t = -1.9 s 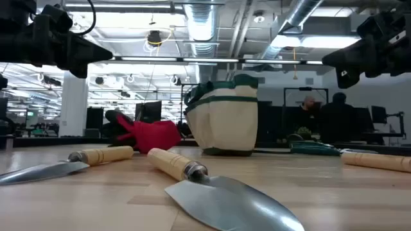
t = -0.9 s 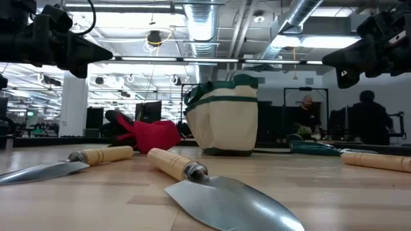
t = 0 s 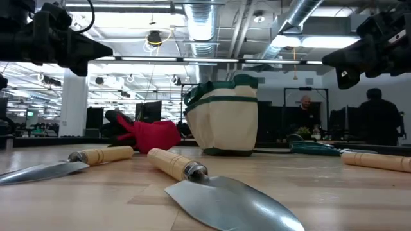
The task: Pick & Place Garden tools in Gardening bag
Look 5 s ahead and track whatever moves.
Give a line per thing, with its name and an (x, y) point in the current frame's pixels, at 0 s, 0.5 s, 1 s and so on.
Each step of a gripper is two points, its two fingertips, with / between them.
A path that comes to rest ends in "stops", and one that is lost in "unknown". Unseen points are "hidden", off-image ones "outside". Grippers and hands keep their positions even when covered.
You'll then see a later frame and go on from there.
red and black gardening gloves: (143, 133) (143, 133) (143, 133) (143, 133) (143, 133) (143, 133) (143, 133) (143, 133) (149, 102) (163, 23) (187, 20)
robot's left gripper: (113, 53)/(112, 53) (114, 34)/(114, 34) outside (173, 30)/(174, 21) (164, 63)/(163, 53) (161, 94)/(162, 89) (148, 118)/(149, 117) (134, 144)/(131, 146) (148, 130)/(148, 129) (171, 27)/(173, 24) (215, 9)/(216, 7)
robot's right gripper: (322, 60)/(321, 60) (321, 51)/(321, 51) (318, 38)/(318, 38) (320, 37)/(316, 43) (320, 36)/(314, 51) (320, 41)/(313, 56) (320, 42)/(313, 57) (320, 44)/(313, 58) (320, 46)/(313, 61) (320, 50)/(314, 64) (319, 51)/(314, 65)

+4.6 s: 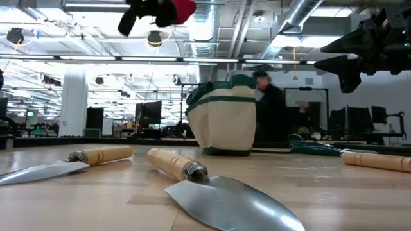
red and black gardening gloves: (166, 8) (193, 23) (220, 38) (209, 62) (209, 69) (212, 67) (214, 77) hidden hidden hidden hidden
robot's left gripper: (176, 16)/(177, 13) (218, 21)/(219, 19) (222, 52)/(221, 53) (209, 72)/(207, 74) (213, 80)/(210, 82) (218, 76)/(211, 82) (223, 71)/(209, 84) (213, 36)/(210, 46) outside outside outside
robot's right gripper: (319, 51)/(314, 64) (319, 52)/(314, 65) (319, 54)/(314, 66) (319, 55)/(314, 67) (319, 56)/(314, 67) (319, 56)/(314, 67) (319, 55)/(314, 67) (319, 54)/(314, 65) (312, 47)/(310, 55) (299, 69)/(299, 74) (337, 102)/(338, 107)

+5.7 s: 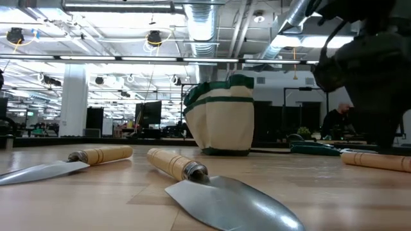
wooden-handled metal trowel: (388, 162) (390, 162) (346, 122) (301, 81) (259, 59) (236, 59) (232, 76) (228, 80) (227, 77) (225, 82) (229, 68)
robot's right gripper: (376, 142)/(384, 149) (385, 169)/(390, 170) (375, 165)/(376, 166) (269, 59)/(270, 62) (246, 20)/(245, 22) (234, 36)/(233, 38) (231, 56)/(229, 57) (229, 48)/(227, 50) (227, 51)/(224, 52) (223, 62)/(220, 63) (226, 50)/(223, 51)

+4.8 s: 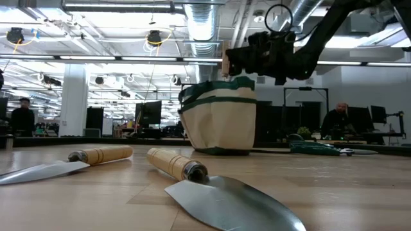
wooden-handled metal trowel: (225, 80) (236, 50) (232, 12) (193, 24) (200, 49) (195, 54) (194, 67) (198, 76) (201, 69) (209, 56) (204, 62)
robot's right gripper: (225, 51)/(223, 52) (238, 17)/(234, 19) outside outside (203, 19)/(197, 21) (201, 25)/(195, 25) (199, 37)/(194, 38) (200, 50)/(194, 51) (203, 41)/(198, 42) (213, 23)/(207, 25) (207, 35)/(202, 36)

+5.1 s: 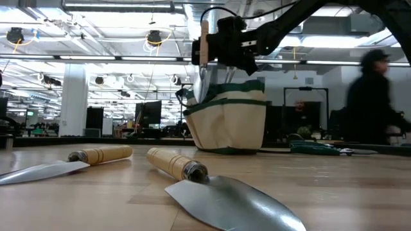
wooden-handled metal trowel: (203, 64) (210, 36) (217, 9) (214, 5) (213, 5) (205, 14) (197, 24) (187, 36) (176, 66) (192, 79) (207, 82)
cream and green canvas gardening bag: (225, 117) (225, 117) (225, 117) (225, 117) (225, 117) (225, 117) (225, 117) (225, 117) (225, 117) (231, 117) (243, 116)
robot's left gripper: outside outside outside outside outside outside outside (187, 27)/(189, 25) (180, 60)/(181, 59) (197, 64)/(198, 63) (212, 66)/(212, 64)
robot's right gripper: (207, 37)/(201, 38) (215, 7)/(210, 9) outside outside outside outside outside outside outside outside outside

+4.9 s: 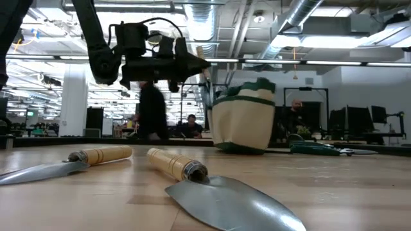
wooden-handled metal trowel: (206, 81) (212, 90) (215, 98) (209, 104) (207, 104) (207, 103) (205, 102) (207, 106) (211, 113) stops
robot's left gripper: (209, 66)/(210, 64) (216, 75)/(217, 74) (218, 88)/(220, 86) (219, 76)/(221, 74) (216, 80)/(222, 77) (210, 59)/(216, 54) (194, 37)/(196, 35) (204, 60)/(204, 60) (206, 67)/(206, 67) (191, 33)/(191, 33) (151, 26)/(151, 26)
robot's right gripper: outside outside outside outside outside outside outside outside outside (271, 15)/(269, 21) (285, 25)/(285, 29)

